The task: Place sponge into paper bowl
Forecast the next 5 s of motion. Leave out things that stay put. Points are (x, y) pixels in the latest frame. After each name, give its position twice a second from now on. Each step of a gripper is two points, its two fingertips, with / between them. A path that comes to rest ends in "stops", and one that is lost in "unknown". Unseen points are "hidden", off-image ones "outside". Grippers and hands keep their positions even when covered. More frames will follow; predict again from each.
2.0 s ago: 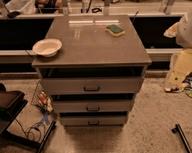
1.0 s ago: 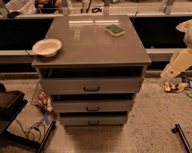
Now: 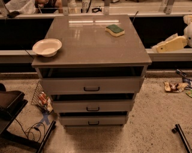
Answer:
robot gripper: (152, 49)/(184, 18) (145, 45)/(175, 17) (138, 41)/(167, 16) (123, 31)/(148, 9) (115, 27)/(138, 8) (111, 26)/(133, 9) (107, 26)/(128, 10) (107, 28)/(127, 14) (109, 32)/(128, 18) (110, 34)/(126, 23) (112, 35)/(121, 28)

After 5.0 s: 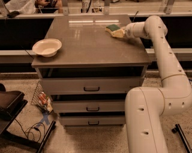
robot gripper: (112, 35)/(121, 28) (112, 35)/(120, 28) (112, 34)/(120, 28) (112, 34)/(119, 28) (112, 34)/(119, 28) (112, 34)/(119, 28) (112, 34)/(119, 28) (112, 34)/(119, 28) (112, 34)/(119, 28) (110, 35)/(121, 27) (107, 37)/(125, 25)

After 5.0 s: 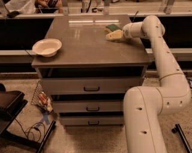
green and yellow sponge: (114, 30) (113, 30) (113, 30) (113, 30) (113, 30) (113, 30) (112, 29) (114, 23) (116, 16) (114, 17) (110, 14)
robot gripper: (107, 37)/(125, 25) (107, 36)/(123, 26) (108, 35)/(121, 27) (109, 34)/(119, 27) (110, 34)/(119, 28) (110, 34)/(118, 28) (111, 33)/(118, 28) (112, 27)/(119, 22) (113, 21)/(121, 15) (111, 22)/(119, 16) (107, 18)/(115, 12)

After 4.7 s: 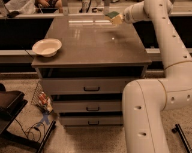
green and yellow sponge: (114, 17) (107, 12) (106, 5) (102, 4) (88, 13) (81, 17) (74, 21) (67, 25) (56, 29) (48, 34) (45, 36)
robot gripper: (111, 22)/(119, 16) (105, 17)/(113, 10) (104, 9)/(111, 4) (99, 8)/(107, 2) (85, 20)/(94, 10) (79, 23)/(87, 13) (73, 27)/(80, 17) (66, 30)/(73, 21) (56, 34)/(62, 25) (49, 39)/(55, 29) (46, 41)/(52, 31)

